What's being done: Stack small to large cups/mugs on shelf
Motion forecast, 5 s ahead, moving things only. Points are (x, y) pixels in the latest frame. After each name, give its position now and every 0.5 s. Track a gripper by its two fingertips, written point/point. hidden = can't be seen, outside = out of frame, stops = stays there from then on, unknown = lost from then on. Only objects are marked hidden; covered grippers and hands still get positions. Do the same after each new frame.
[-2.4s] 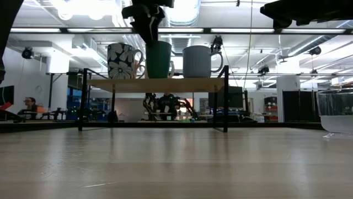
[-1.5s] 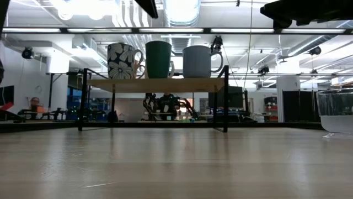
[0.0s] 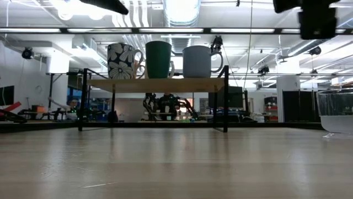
clear glass mug: (342, 112) (342, 112) (342, 112) (342, 112) (342, 112) (342, 112) (339, 93) (314, 54) (253, 25) (237, 19) (236, 23)
robot's left gripper: (127, 10)/(125, 9) (122, 15)/(120, 15) (118, 20)/(115, 19) outside outside outside outside outside outside outside outside
robot's right gripper: (304, 30)/(304, 35) outside (343, 48)/(351, 55) (330, 83)/(342, 86) (326, 98)/(335, 98) (329, 105)/(333, 105) (330, 96)/(330, 96) (310, 43)/(310, 43) (264, 9)/(264, 9) (246, 8)/(246, 8) (242, 16)/(242, 16)

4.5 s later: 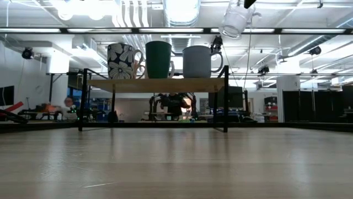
clear glass mug: (237, 19) (236, 23) (227, 35) (217, 47) (208, 59) (207, 61) (207, 63) (206, 65) stops
robot's right gripper: (246, 8)/(246, 8) (242, 16)/(242, 16) (227, 35)/(227, 35) (216, 44)/(216, 44) (212, 53)/(212, 53) (211, 56)/(211, 56) (211, 59)/(211, 59) (210, 60)/(210, 60) stops

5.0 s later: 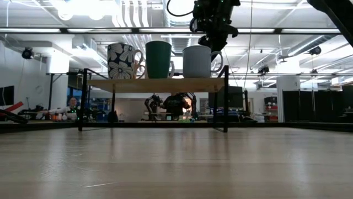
robot's right gripper: (209, 62)/(209, 62) (208, 62)/(206, 62) (204, 61)/(202, 61) (200, 60)/(199, 60) (197, 57)/(197, 57) (214, 65)/(214, 65) (210, 69)/(210, 69) (205, 68)/(205, 68) (208, 48)/(208, 48) (229, 17)/(229, 17) (243, 24)/(243, 24)

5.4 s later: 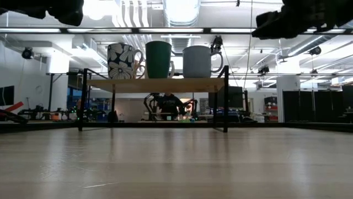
robot's left gripper: outside (82, 20)/(73, 17) (77, 27)/(69, 25) (76, 33)/(69, 31) (76, 37)/(70, 35) (76, 40)/(70, 39) stops
robot's right gripper: (251, 36)/(251, 36) (262, 44)/(262, 44) (268, 50)/(268, 50) (269, 49)/(269, 49) (273, 51)/(273, 51) (280, 49)/(280, 49) (280, 54)/(280, 54) stops

